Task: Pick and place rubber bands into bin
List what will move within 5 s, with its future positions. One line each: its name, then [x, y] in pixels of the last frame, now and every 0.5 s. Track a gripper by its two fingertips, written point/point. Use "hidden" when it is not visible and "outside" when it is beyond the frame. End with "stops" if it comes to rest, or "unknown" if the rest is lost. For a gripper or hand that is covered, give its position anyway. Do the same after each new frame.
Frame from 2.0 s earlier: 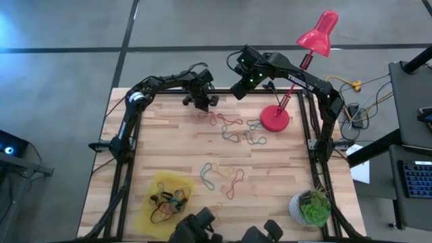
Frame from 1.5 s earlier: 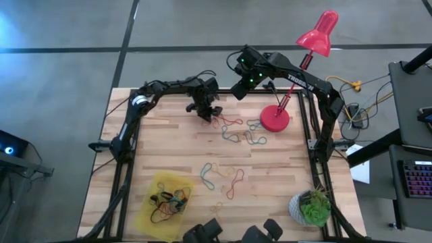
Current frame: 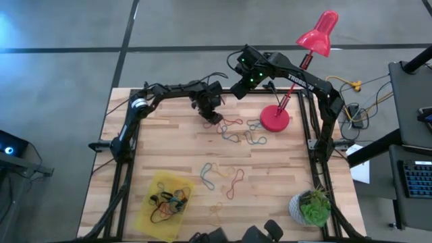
red rubber band: [211, 124] [211, 124] [212, 124] [212, 124] [213, 122] hidden hidden hidden hidden hidden [166, 210]
robot's left gripper: [211, 120]/[214, 122] [209, 123]/[212, 126] [212, 126]/[213, 127] [214, 129]/[214, 129] [214, 120]/[214, 120] [199, 110]/[199, 110] [167, 161]/[167, 161] [161, 207]/[161, 207] [157, 201]/[160, 205] [157, 198]/[161, 205] [160, 193]/[164, 200]
robot's right gripper: [240, 90]/[240, 90] [240, 90]/[240, 90] [242, 92]/[242, 92] [242, 92]/[242, 92] [241, 91]/[241, 91] [241, 93]/[241, 93] [236, 111]/[236, 111] [234, 135]/[234, 135] [234, 137]/[235, 134] [237, 122]/[236, 114] [236, 123]/[236, 116]

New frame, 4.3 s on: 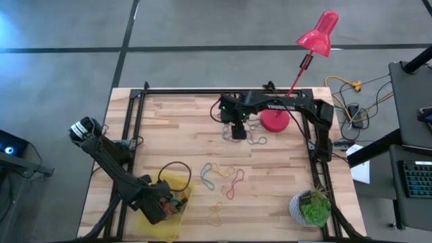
red rubber band: [229, 120] [229, 120] [229, 120] [229, 120] [229, 120] [220, 138] [210, 156] [203, 161] stops
robot's left gripper: [156, 199]/[160, 207] [159, 194]/[164, 201] [159, 192]/[164, 199] [160, 191]/[165, 198] [160, 191]/[165, 198] [160, 191]/[164, 198] [167, 187]/[171, 194] [182, 163]/[187, 170] [194, 149]/[198, 158] [198, 154]/[200, 163] [203, 148]/[205, 158]
robot's right gripper: [233, 129]/[233, 121] [237, 123]/[237, 116] [235, 124]/[234, 117] [236, 126]/[235, 123] [233, 127]/[233, 127] [228, 121]/[228, 121] [210, 150]/[210, 150] [203, 159]/[203, 159] stops

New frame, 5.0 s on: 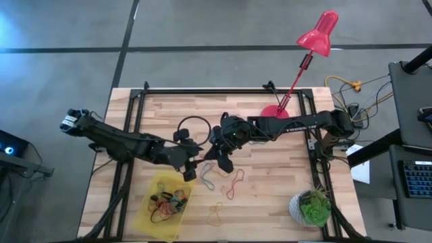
red rubber band: [203, 163] [203, 162] [191, 179] [179, 196] [173, 205] [173, 205] [172, 206] [171, 206] [170, 207] stops
blue rubber band: [207, 176] [207, 176] [207, 176] [207, 176] [207, 176] [207, 177] [207, 177] [202, 179] [193, 180] [189, 182] [188, 182]
robot's left gripper: [203, 148]/[205, 158] [205, 153]/[205, 154] [192, 162]/[192, 162] [165, 194]/[165, 194] [165, 200]/[168, 206] [167, 207]/[170, 216] [167, 207]/[170, 216] [167, 206]/[169, 215] [174, 189]/[177, 198] [176, 173]/[182, 185] [184, 171]/[190, 185]
robot's right gripper: [204, 159]/[204, 159] [205, 159]/[205, 159] [211, 156]/[211, 151] [222, 160]/[222, 151] [213, 172]/[210, 164] [205, 172]/[201, 165] [206, 170]/[204, 167] [210, 177]/[210, 177] [192, 179]/[192, 179] stops

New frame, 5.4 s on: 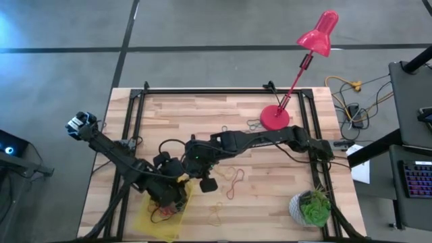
blue rubber band: [188, 182] [186, 179] hidden hidden [173, 201] [173, 202] stops
blue rubber band: [230, 134] [230, 134] [230, 134] [230, 134] [230, 134] [230, 134] [230, 134] [225, 139] [213, 150] [200, 162] [193, 169]
robot's left gripper: [185, 169]/[190, 179] [187, 171]/[188, 172] [173, 186]/[173, 186] [163, 203]/[164, 204] [162, 204]/[167, 211] [163, 204]/[168, 211] [163, 204]/[168, 211] [164, 206]/[169, 213] [166, 202]/[171, 210] [179, 175]/[183, 185] [185, 159]/[189, 169]
robot's right gripper: [190, 178]/[190, 178] [190, 176]/[190, 175] [205, 166]/[204, 155] [221, 141]/[222, 132] [231, 142]/[230, 133] [225, 141]/[225, 132] [229, 142]/[229, 138] [228, 145]/[228, 145] [213, 161]/[213, 161] [195, 168]/[195, 168] [193, 168]/[193, 168]

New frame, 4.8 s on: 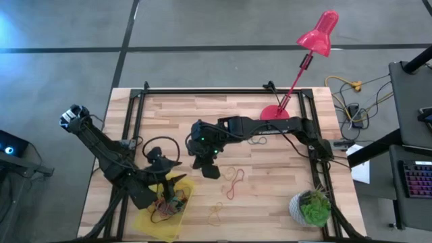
blue rubber band: [193, 169] [193, 169] [193, 170] [192, 171] [172, 207] [171, 208] [170, 211] stops
yellow rubber band: [223, 171] [223, 171] [223, 171] [223, 171] [223, 171] hidden hidden hidden hidden hidden [178, 185]
robot's left gripper: [182, 163]/[186, 173] [189, 158]/[191, 168] [196, 160]/[196, 163] [189, 169]/[189, 169] [163, 202]/[163, 203] [160, 211]/[162, 219] [162, 212]/[165, 220] [162, 211]/[164, 220] [165, 207]/[167, 216] [169, 178]/[172, 186] [172, 169]/[176, 178]
robot's right gripper: [194, 169]/[194, 169] [193, 168]/[193, 168] [193, 165]/[193, 165] [200, 156]/[201, 151] [218, 157]/[217, 147] [229, 176]/[225, 164] [222, 174]/[221, 163] [223, 178]/[223, 170] [221, 178]/[221, 178] [190, 178]/[190, 178] [179, 182]/[179, 182]

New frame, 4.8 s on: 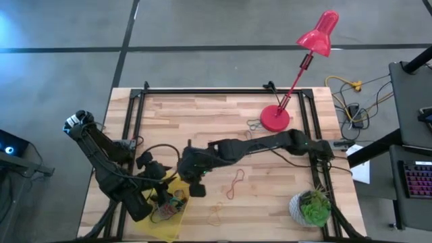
yellow rubber band: [180, 184] [175, 188] [175, 189] [175, 191] [174, 195] [173, 198] [173, 198] [173, 198] [173, 198] [173, 198] [178, 200]
yellow rubber band: [215, 214] [215, 214] [215, 214] [215, 214] [215, 214] [215, 214] [215, 214] [215, 214] [215, 214] [213, 205] [208, 190]
robot's left gripper: [172, 168]/[176, 176] [169, 174]/[174, 187] [170, 174]/[175, 188] [169, 178]/[172, 192] [166, 180]/[169, 194] [161, 182]/[164, 196] [164, 188]/[167, 202] [164, 188]/[167, 202] [163, 189]/[167, 202] [130, 187]/[139, 197] [136, 210]/[140, 215]
robot's right gripper: [182, 179]/[182, 179] [177, 185]/[177, 185] [177, 184]/[177, 184] [177, 187]/[177, 187] [176, 193]/[175, 189] [215, 185]/[210, 177] [227, 184]/[223, 177] [223, 201]/[218, 194] [221, 200]/[217, 192] [216, 189]/[213, 181] [214, 181]/[211, 173]

